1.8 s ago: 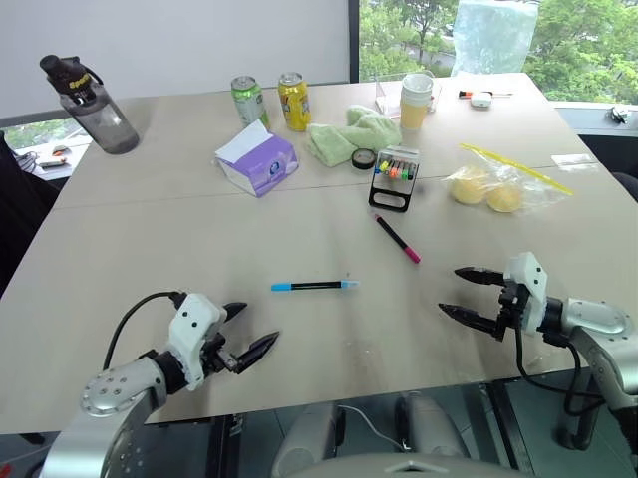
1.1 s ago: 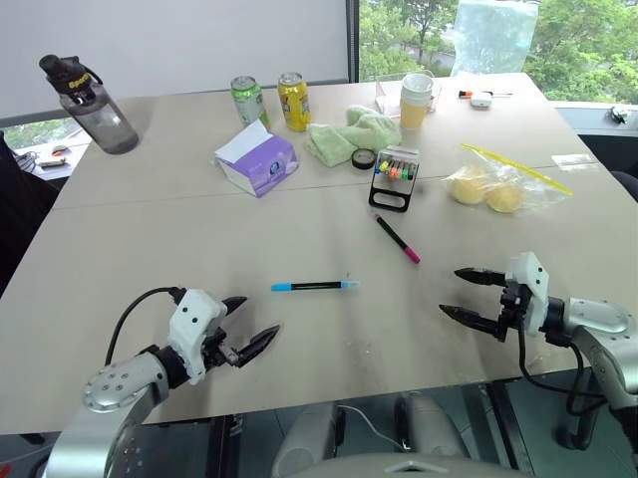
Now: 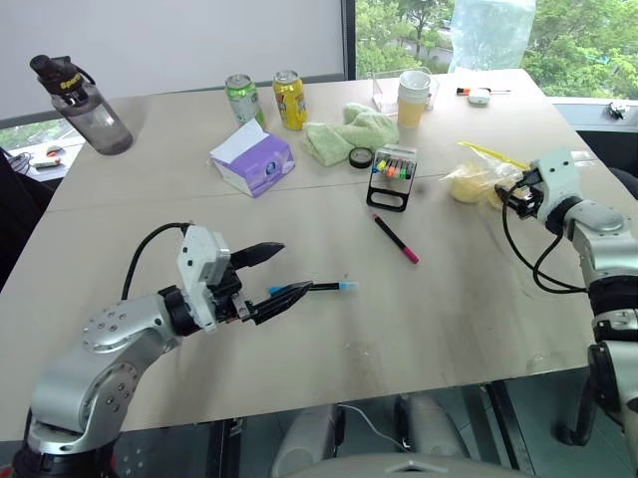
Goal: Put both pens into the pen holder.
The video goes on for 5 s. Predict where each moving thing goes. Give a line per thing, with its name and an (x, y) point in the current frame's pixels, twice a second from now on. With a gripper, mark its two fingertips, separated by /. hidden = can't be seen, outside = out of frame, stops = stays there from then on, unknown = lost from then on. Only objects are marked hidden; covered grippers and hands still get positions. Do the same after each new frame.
clear zip bag with buns: (500, 180) (489, 168) (445, 130) (428, 120) (446, 140) (453, 142) (458, 143) stops
black pen with pink cap: (394, 237) (390, 236) (388, 236) (384, 236) (380, 236) (385, 236) (384, 238) (367, 233) (360, 227) (355, 229) (348, 241)
black pen with blue cap: (313, 287) (309, 288) (307, 289) (303, 291) (300, 291) (304, 289) (308, 288) stops
left gripper: (285, 245)/(313, 282) (282, 243)/(311, 279) (280, 245)/(309, 279) (281, 242)/(310, 277) (279, 247)/(308, 282) (262, 268)/(290, 303) (251, 274)/(279, 309) (279, 243)/(308, 269) (301, 223)/(331, 245) (313, 221)/(341, 241) (320, 218)/(346, 238)
right gripper: (501, 180)/(494, 187) (500, 156)/(499, 161) (454, 95)/(453, 100) (454, 53)/(450, 63) (457, 102)/(447, 121) (399, 210)/(386, 226) (396, 246)/(389, 253) (385, 246)/(382, 251) (379, 245)/(376, 250) (377, 245)/(374, 251) (371, 252)/(368, 259)

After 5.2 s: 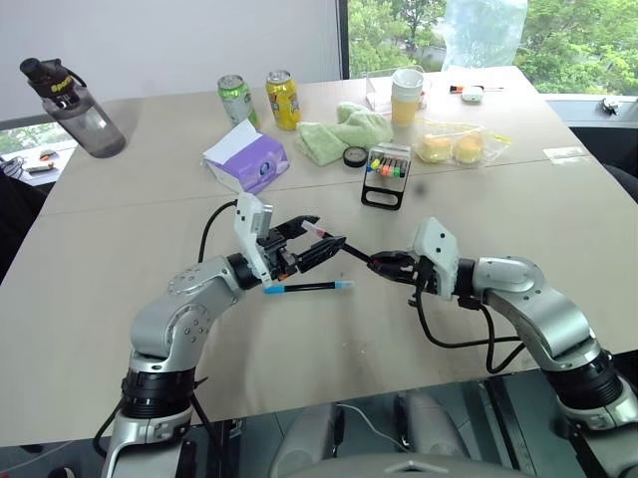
black pen with pink cap: (345, 247) (344, 251) (345, 245) (345, 240) (348, 238) (356, 228) (385, 165) (369, 160) (367, 158) (373, 158) (376, 160)
left gripper: (320, 218)/(346, 237) (321, 218)/(347, 237) (340, 226)/(346, 231) (339, 219)/(345, 224) (345, 215)/(351, 220) (339, 206)/(358, 224) (303, 205)/(330, 231) (290, 205)/(319, 231) (284, 204)/(314, 230) (282, 202)/(312, 229) (272, 209)/(302, 236)
right gripper: (369, 257)/(366, 264) (369, 260)/(366, 267) (368, 257)/(365, 264) (373, 234)/(356, 266) (355, 233)/(345, 251) (351, 225)/(348, 232) (378, 151)/(375, 162) (361, 151)/(359, 162) (357, 143)/(355, 155) (368, 147)/(364, 155) (381, 152)/(373, 175)

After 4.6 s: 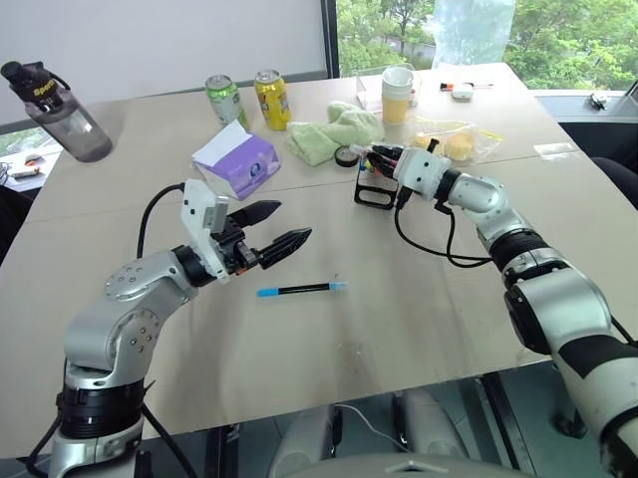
black pen with blue cap: (302, 289) (302, 289) (302, 289) (306, 288) (307, 288) (315, 255) (284, 198) (285, 208) (303, 226) (314, 225) (335, 192)
left gripper: (282, 202)/(312, 229) (270, 211)/(300, 238) (257, 219)/(287, 246) (220, 249)/(248, 279) (216, 273)/(244, 305) (221, 239)/(249, 265) (272, 177)/(279, 181) (284, 163)/(289, 167) (315, 186)/(321, 191) (316, 192)/(325, 200) (290, 189)/(313, 211)
right gripper: (372, 146)/(366, 154) (383, 153)/(375, 180) (394, 159)/(385, 205) (320, 245)/(320, 288) (328, 276)/(325, 301) (335, 256)/(332, 263) (313, 215)/(309, 223) (312, 219)/(308, 231) (314, 214)/(307, 239) (307, 217)/(299, 230) (324, 181)/(318, 194)

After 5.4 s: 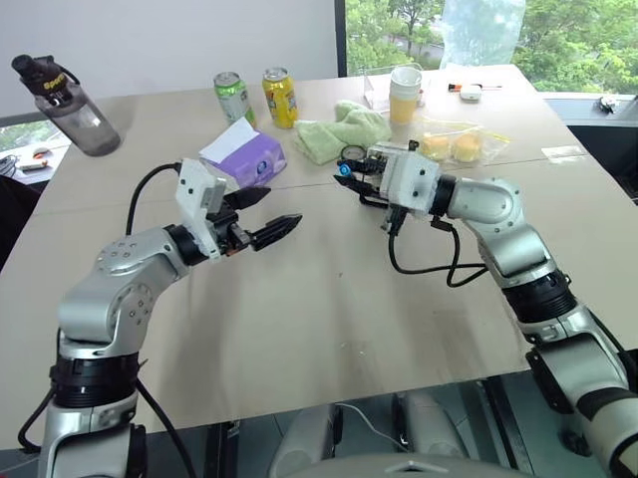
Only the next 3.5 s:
black pen with blue cap: (353, 178) (374, 166) (374, 172) (379, 147) (375, 159) (375, 160) (377, 161) (381, 161)
left gripper: (271, 189)/(302, 215) (272, 200)/(302, 228) (266, 202)/(296, 232) (266, 199)/(297, 230) (261, 202)/(293, 232) (260, 201)/(292, 231) (258, 210)/(291, 238) (257, 222)/(290, 249)
right gripper: (337, 162)/(333, 176) (359, 143)/(359, 160) (358, 153)/(356, 167) (370, 126)/(363, 138) (361, 142)/(357, 155) (369, 138)/(359, 161) (380, 142)/(361, 181) (390, 169)/(372, 207)

